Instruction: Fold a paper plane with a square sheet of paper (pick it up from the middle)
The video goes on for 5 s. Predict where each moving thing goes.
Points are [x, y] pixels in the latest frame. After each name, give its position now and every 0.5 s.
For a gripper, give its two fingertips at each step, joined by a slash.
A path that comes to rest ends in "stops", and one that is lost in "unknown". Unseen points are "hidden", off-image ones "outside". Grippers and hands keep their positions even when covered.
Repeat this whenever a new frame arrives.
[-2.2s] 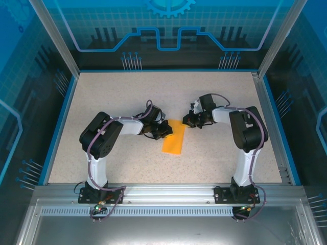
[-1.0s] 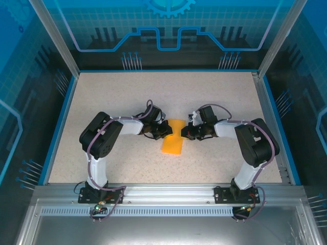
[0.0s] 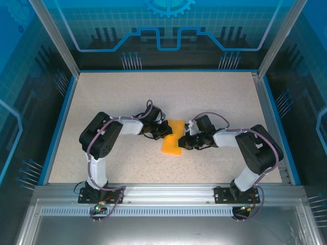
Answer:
robot's right gripper: [177, 146]/[177, 146] [177, 152]/[177, 152] [177, 154]/[177, 154] [182, 121]/[182, 121] [180, 127]/[180, 127] [181, 126]/[181, 126] [182, 124]/[182, 124] [182, 120]/[182, 120] [182, 122]/[182, 122] [183, 118]/[183, 118] [176, 151]/[177, 151]

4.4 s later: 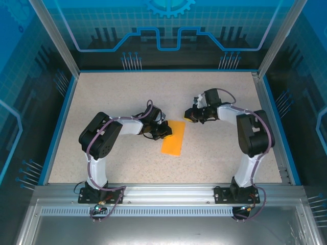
robot's left gripper: [172, 135]/[172, 135] [172, 135]/[172, 135] [171, 135]/[172, 135] [167, 129]/[171, 127] [155, 130]/[160, 127] [155, 129]/[160, 126] [155, 131]/[161, 128] [156, 133]/[161, 129] [157, 135]/[163, 131] stops
robot's right gripper: [183, 118]/[183, 118] [178, 150]/[178, 150] [177, 153]/[177, 153] [180, 152]/[180, 152] [180, 139]/[181, 139] [180, 139]/[181, 139] [177, 139]/[178, 139] [175, 134]/[177, 134] [178, 140]/[179, 140] [179, 142]/[180, 142] [178, 139]/[179, 139]

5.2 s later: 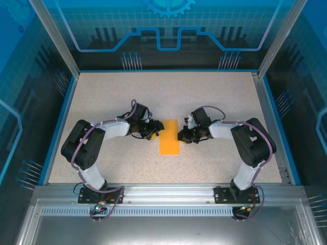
robot's left gripper: [158, 135]/[164, 131] [158, 135]/[164, 131] [159, 136]/[164, 132] [161, 136]/[165, 133] [162, 134]/[167, 130] [167, 131]/[172, 127] [171, 125]/[177, 119] [166, 130]/[172, 125] [166, 135]/[167, 134] stops
robot's right gripper: [177, 140]/[177, 140] [178, 141]/[179, 141] [178, 141]/[179, 141] [178, 141]/[179, 141] [178, 141]/[179, 141] [178, 141]/[178, 142] [178, 141]/[178, 142] [178, 141]/[178, 141] [178, 141]/[179, 141] [174, 139]/[180, 138] [158, 153]/[167, 145]

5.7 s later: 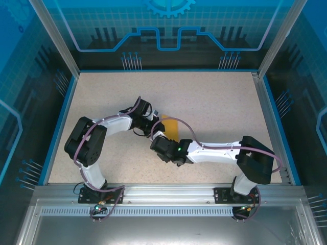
robot's left gripper: [165, 133]/[165, 133] [163, 135]/[167, 132] [156, 137]/[163, 133] [163, 149]/[164, 148] [161, 152]/[162, 151] [156, 149]/[157, 149] [164, 146]/[165, 146] [164, 150]/[165, 150] [161, 149]/[162, 149] stops
robot's right gripper: [164, 150]/[168, 146] [168, 148]/[168, 148] [175, 145]/[175, 145] [176, 144]/[176, 144] [176, 144]/[176, 144] [174, 145]/[174, 145] [174, 144]/[174, 144] stops

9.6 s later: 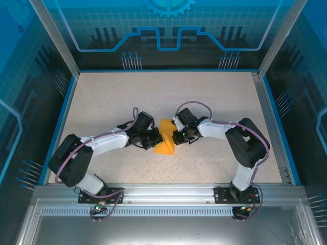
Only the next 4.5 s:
robot's left gripper: [162, 142]/[162, 142] [168, 135]/[168, 135] [167, 139]/[168, 139] stops
robot's right gripper: [175, 141]/[175, 141] [175, 141]/[175, 141] [175, 141]/[175, 141] [175, 141]/[175, 141] [172, 134]/[175, 134] [168, 147]/[168, 147] [169, 150]/[169, 150] [170, 151]/[170, 151] [169, 150]/[169, 150] [171, 152]/[172, 152]

